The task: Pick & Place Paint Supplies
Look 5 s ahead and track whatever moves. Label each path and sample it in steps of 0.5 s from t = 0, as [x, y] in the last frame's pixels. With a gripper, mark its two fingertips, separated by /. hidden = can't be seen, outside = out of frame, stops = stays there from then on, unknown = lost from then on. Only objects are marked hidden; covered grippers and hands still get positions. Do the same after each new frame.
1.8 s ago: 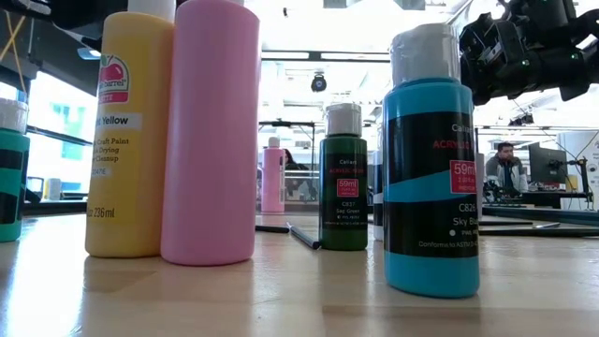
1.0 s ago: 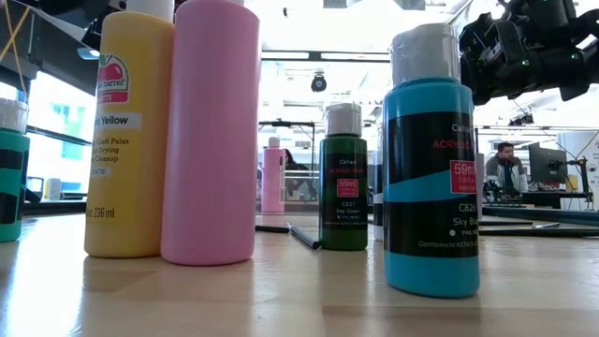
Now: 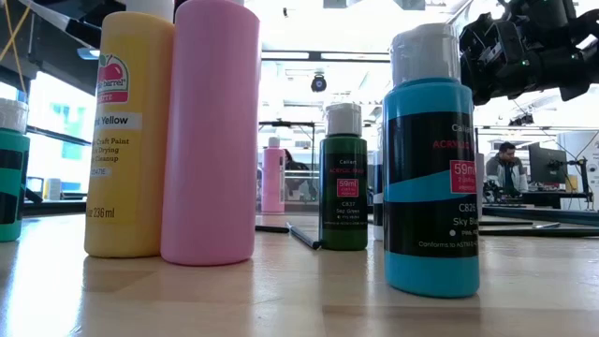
yellow paint bottle: [133, 125] [132, 125] [132, 125] [131, 124] [131, 124] [131, 124] [126, 124] [121, 123] [116, 122] [129, 127] [155, 136]
robot's left gripper: [191, 14]/outside [190, 17]/outside [194, 42]/[110, 2] [197, 25]/outside [196, 24]/outside [174, 12]/outside [167, 9]/outside [170, 16]/outside [174, 21]/outside [190, 51]/[155, 32] [186, 70]/[161, 56]

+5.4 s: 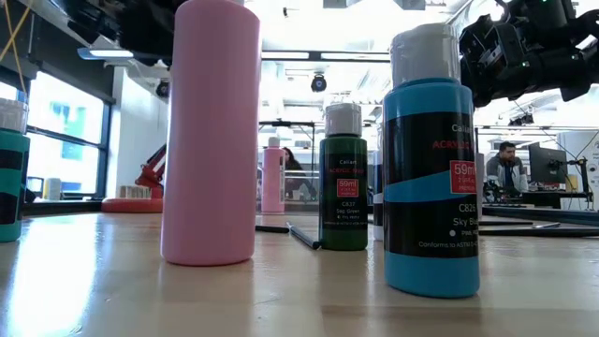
yellow paint bottle: [208, 126] [230, 103] [253, 94] [261, 111] [260, 139] [260, 165] [260, 172] stops
robot's left gripper: [211, 66]/[196, 56] [244, 61]/[243, 55] [255, 57]/[260, 54] [263, 88]/[271, 86] [264, 111]/[271, 109] [264, 135]/[272, 133] [262, 143]/[270, 141] [262, 144]/[270, 142] [261, 144]/[271, 142] [265, 140]/[275, 138] [265, 140]/[275, 138]

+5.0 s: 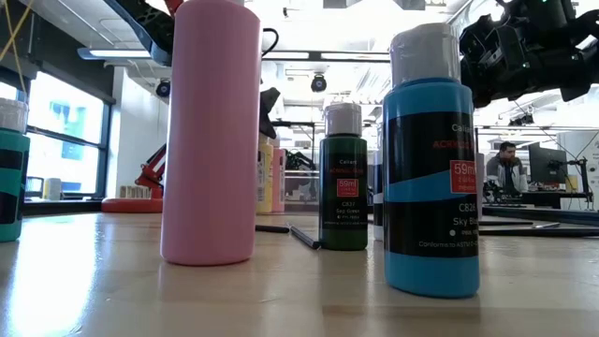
robot's left gripper: [265, 140]/[275, 138] [264, 141]/[274, 140] [262, 143]/[272, 142] [260, 143]/[275, 141] [273, 133]/[287, 128] [291, 102]/[304, 94] [295, 103]/[307, 94] [281, 78]/[290, 70] [249, 93]/[257, 85] [222, 67]/[222, 55] [216, 42]/[206, 26]

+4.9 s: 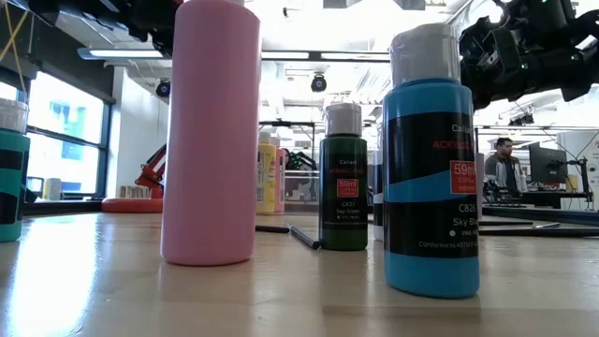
robot's left gripper: [215, 41]/[206, 25] [217, 46]/[207, 30] [217, 45]/[206, 28] [216, 38]/[202, 19] [211, 14]/outside [212, 26]/[153, 5] [232, 14]/outside [215, 14]/outside outside [242, 23]/outside [259, 24]/outside

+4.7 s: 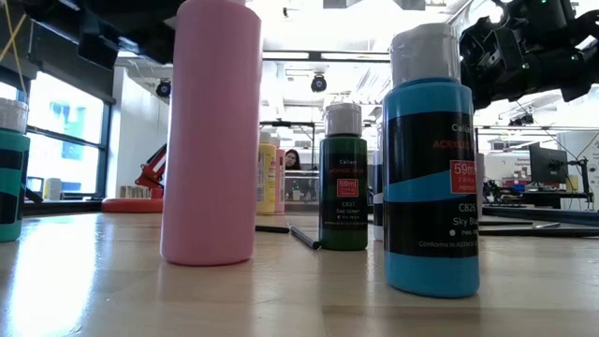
large pink paint bottle: [213, 125] [223, 124] [223, 124] [223, 124] [226, 124] [229, 124] [229, 124] [229, 124] [228, 124] [224, 124] [221, 124]
robot's left gripper: [254, 35]/outside [254, 24]/outside outside [260, 3]/outside [273, 13]/outside [287, 13]/outside [284, 19]/outside [281, 14]/outside [279, 4]/outside outside outside

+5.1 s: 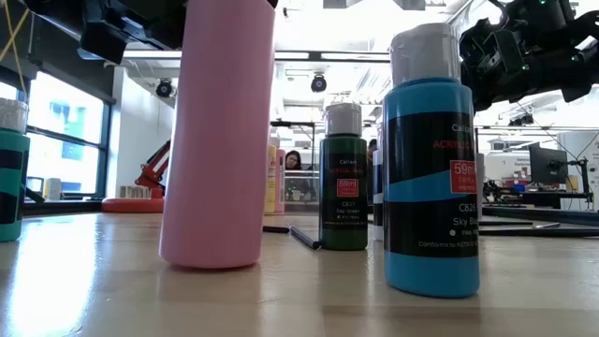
large pink paint bottle: [220, 124] [230, 118] [242, 106] [251, 99] [281, 93] [307, 92] [322, 121] [320, 149] [320, 163] [321, 170] [321, 171]
robot's left gripper: outside outside [279, 26]/[264, 3] [276, 37]/[272, 25] [291, 52]/[295, 43] [313, 56]/[320, 51] [325, 100]/[333, 96] [320, 126]/[328, 123] [320, 136]/[328, 134] [319, 148]/[327, 146] [320, 147]/[330, 144]

